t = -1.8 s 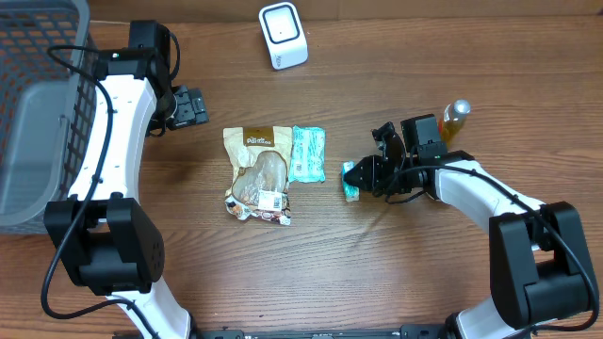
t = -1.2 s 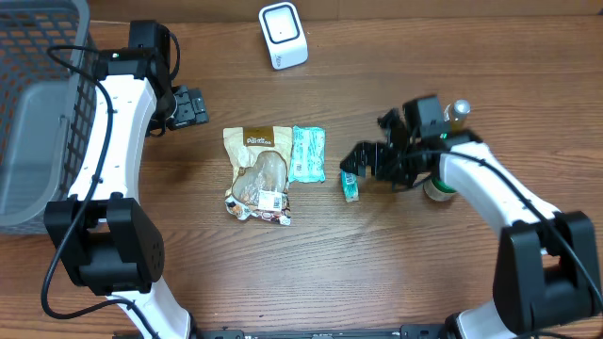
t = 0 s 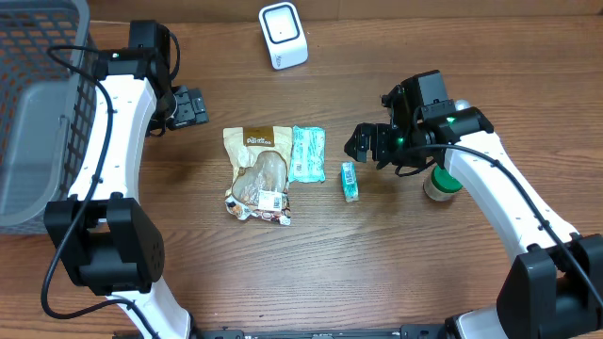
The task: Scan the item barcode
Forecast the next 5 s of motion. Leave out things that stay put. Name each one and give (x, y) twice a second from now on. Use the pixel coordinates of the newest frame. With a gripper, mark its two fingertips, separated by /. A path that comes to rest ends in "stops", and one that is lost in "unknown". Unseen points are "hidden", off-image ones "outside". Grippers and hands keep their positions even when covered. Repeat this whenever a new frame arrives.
robot's right gripper: (349, 149)/(388, 154) (349, 149)/(388, 154) (349, 149)/(388, 154) (349, 149)/(388, 154) (349, 149)/(388, 154) (349, 149)/(388, 154) (347, 147)/(386, 152) (347, 165)/(369, 166) (332, 185)/(366, 181) (329, 189)/(361, 185) (324, 188)/(353, 184)

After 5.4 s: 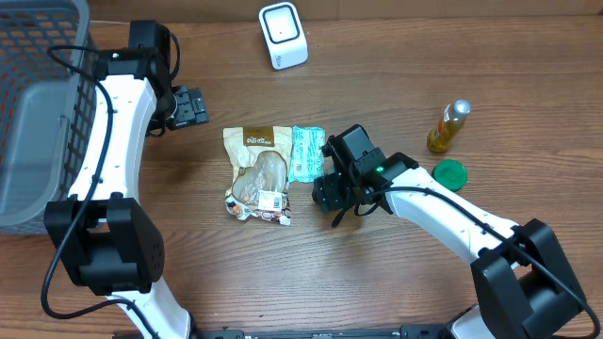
small teal tissue pack: hidden (338, 191) (338, 191) (338, 191) (338, 191) (337, 183) (336, 172) (336, 162) (344, 158) (351, 154) (360, 118)
robot's right gripper: (317, 197)/(344, 189) (335, 181)/(358, 178) (341, 188)/(355, 185) (344, 193)/(355, 191) (345, 195)/(352, 194) (348, 186)/(348, 186) (343, 165)/(343, 165) (344, 166)/(344, 166) (344, 166)/(344, 166) (345, 164)/(345, 164) (371, 144)/(371, 144)

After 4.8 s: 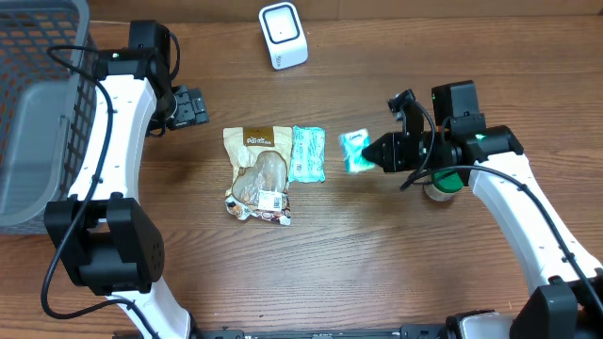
small teal tissue pack: (356, 152) (365, 69) (309, 1) hidden (291, 8) (291, 10) (304, 31) (337, 77) (370, 123) (383, 143) (390, 157)
robot's right gripper: (366, 153)/(366, 153) (376, 69)/(376, 69) outside (282, 20)/(282, 20) (290, 9)/(290, 9) (299, 11)/(299, 11) (295, 17)/(295, 17) (310, 17)/(310, 17) (373, 105)/(373, 105) (385, 153)/(406, 153) (370, 153)/(384, 153)

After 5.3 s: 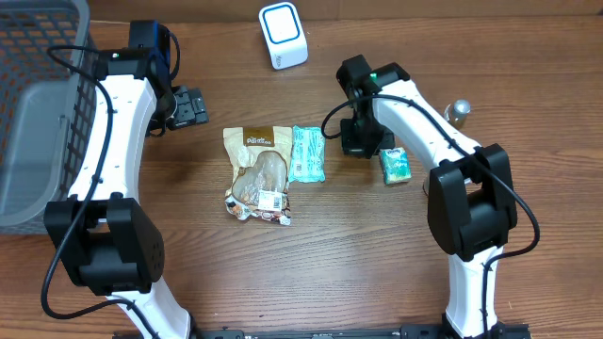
small teal tissue pack: (395, 166) (409, 169) (422, 172) (428, 173) stops
robot's right gripper: (361, 154)/(361, 154) (390, 166)/(390, 166) (411, 169)/(412, 169) (338, 158)/(347, 159) (320, 134)/(333, 135) (311, 120)/(329, 122) (314, 130)/(334, 130) (313, 133)/(334, 134) (314, 133)/(335, 133) (311, 127)/(334, 127) (295, 131)/(332, 132)

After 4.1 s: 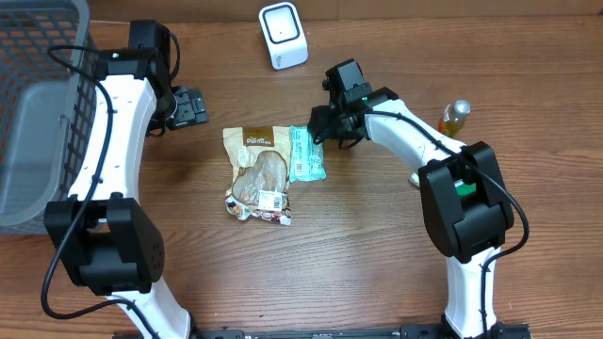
flat teal wipes packet: (307, 154) (307, 154) (307, 154) (307, 154) (307, 154) (307, 154) (307, 154) (311, 156) (326, 162) (339, 167) (347, 169)
robot's right gripper: (312, 128)/(333, 128) (304, 125)/(334, 125) (296, 133)/(332, 134) (294, 135)/(330, 134) (290, 134)/(325, 130) (292, 138)/(326, 134) (295, 134)/(316, 131) (302, 145)/(307, 144) (341, 164)/(347, 164) (342, 145)/(364, 146) (338, 145)/(368, 146)

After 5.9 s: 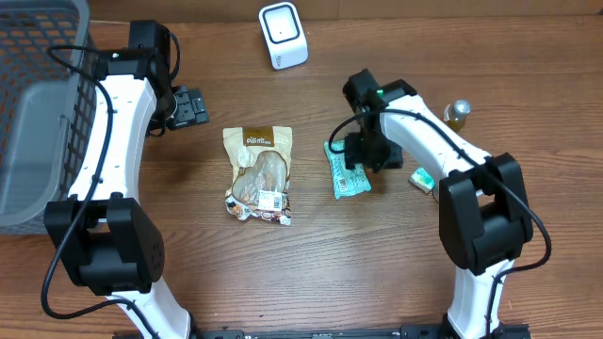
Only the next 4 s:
flat teal wipes packet: (347, 169) (347, 169) (347, 169) (347, 169) (347, 169) (343, 169) (337, 169) stops
robot's right gripper: (355, 168)/(384, 168) (353, 174)/(383, 176) (325, 185)/(352, 185) (353, 166)/(362, 166) (373, 163)/(373, 163) (368, 181)/(369, 181) (342, 196)/(346, 195) (343, 164)/(364, 168) (352, 150)/(371, 156)

